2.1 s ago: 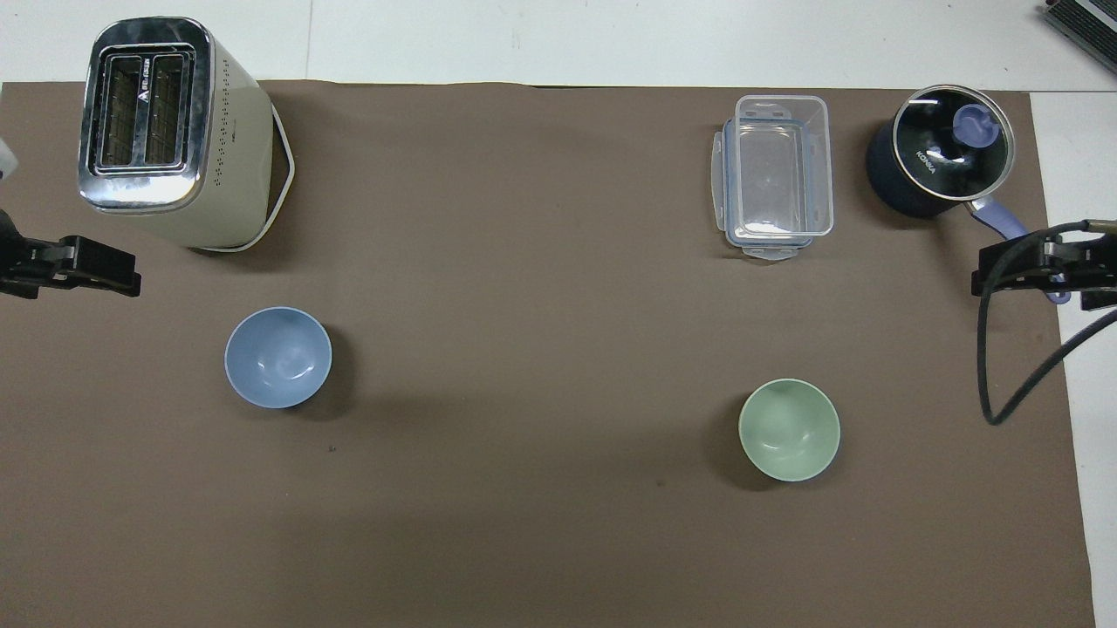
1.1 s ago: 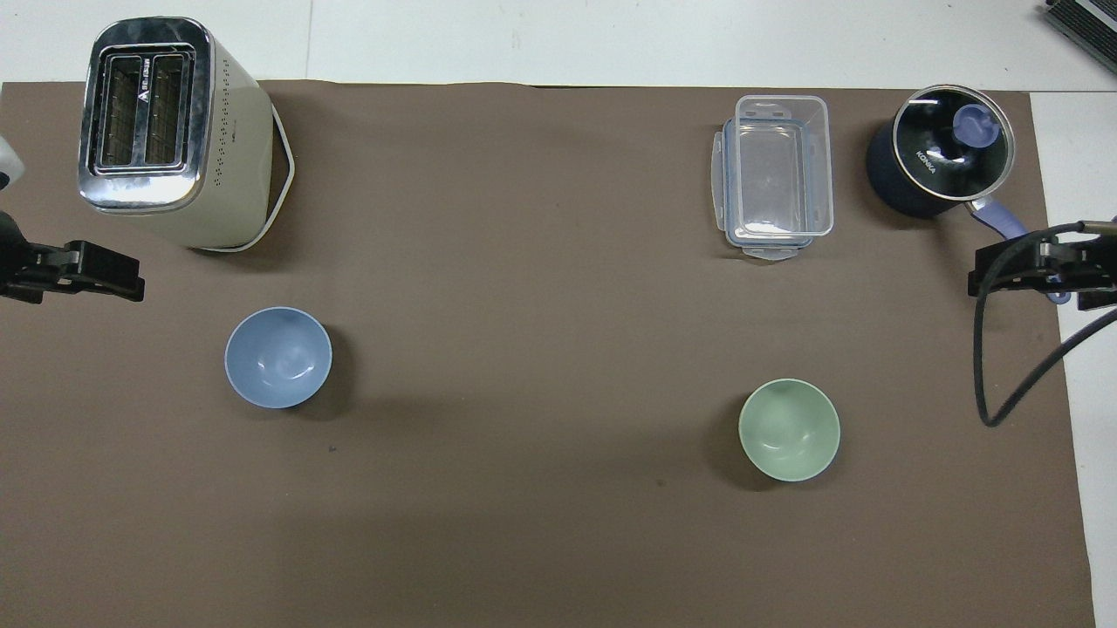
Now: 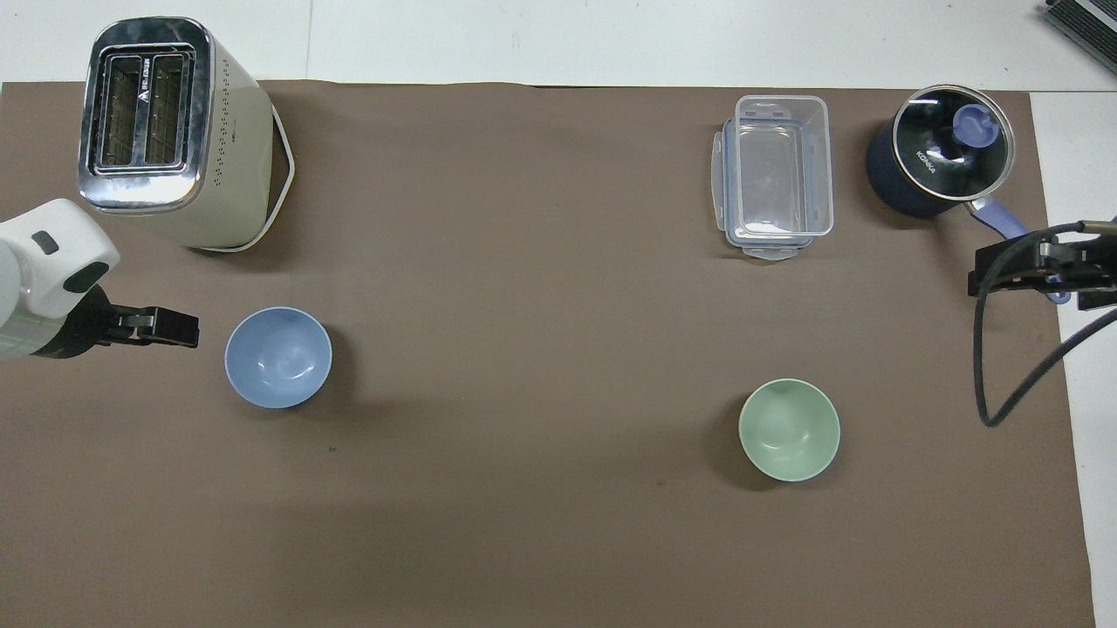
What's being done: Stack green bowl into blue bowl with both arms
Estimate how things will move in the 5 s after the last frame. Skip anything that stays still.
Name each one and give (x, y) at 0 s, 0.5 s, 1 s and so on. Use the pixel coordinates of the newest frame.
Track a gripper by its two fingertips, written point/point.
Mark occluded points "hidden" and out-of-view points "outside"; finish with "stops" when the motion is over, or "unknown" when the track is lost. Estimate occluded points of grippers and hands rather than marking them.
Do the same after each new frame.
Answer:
blue bowl: (277, 358) (277, 358) (277, 358) (280, 358) (296, 355) (280, 340) (270, 336) (334, 349) (437, 384) (519, 421) (529, 427)
robot's left gripper: (186, 335)/(104, 334) (225, 350)/(152, 349) (260, 361)/(195, 361) (279, 365)/(240, 368) (261, 358)/(255, 359) (238, 342)/(232, 342) (215, 335)/(209, 336) (291, 349)/(286, 350) (401, 383)/(395, 383) (479, 422)/(474, 422) (510, 409)/(470, 411)

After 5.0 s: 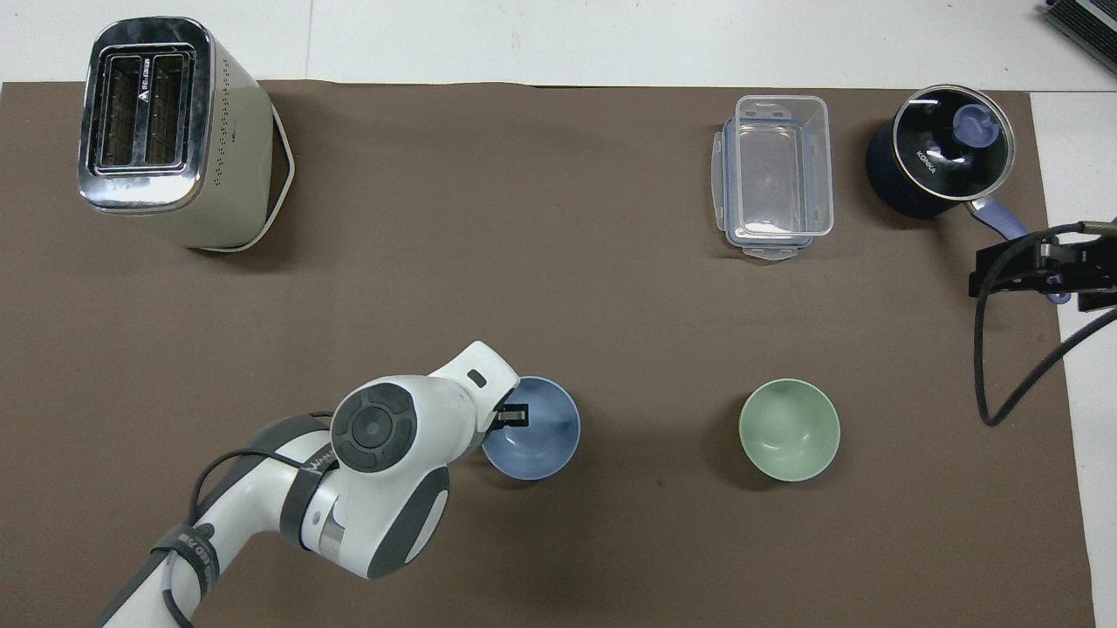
green bowl: (789, 429) (789, 429) (789, 429) (789, 429) (789, 429) (789, 429) (789, 429) (789, 429) (789, 429) (785, 426) (715, 426)
robot's left gripper: (508, 407)/(467, 409) (427, 329)/(362, 336) (321, 281)/(251, 291) (192, 267)/(110, 266) (129, 267)/(35, 266) stops
robot's right gripper: (1080, 298)/(977, 285) (1081, 298)/(977, 285) (1078, 303)/(975, 290) (1048, 343)/(954, 330) (950, 373)/(873, 365) (888, 409)/(824, 406) (865, 418)/(806, 421) (852, 422)/(809, 426) (838, 425)/(814, 427) (827, 420)/(824, 420) (763, 418)/(760, 419)

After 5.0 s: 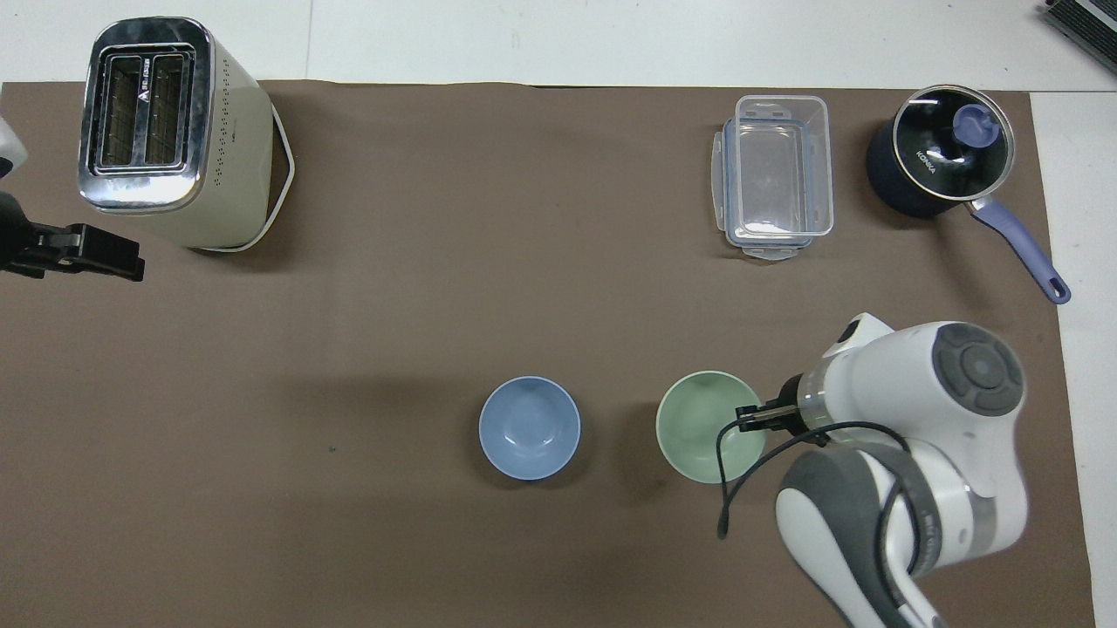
green bowl: (712, 426) (583, 429) (530, 426) stops
robot's right gripper: (758, 419)/(756, 419) (632, 429)/(629, 429) (575, 428)/(572, 428) (578, 431)/(575, 431) (577, 425)/(574, 425) (579, 426)/(572, 425) (600, 432)/(557, 428) (687, 407)/(625, 402) (848, 352)/(774, 341) (1012, 294)/(917, 283) (1058, 279)/(954, 268)

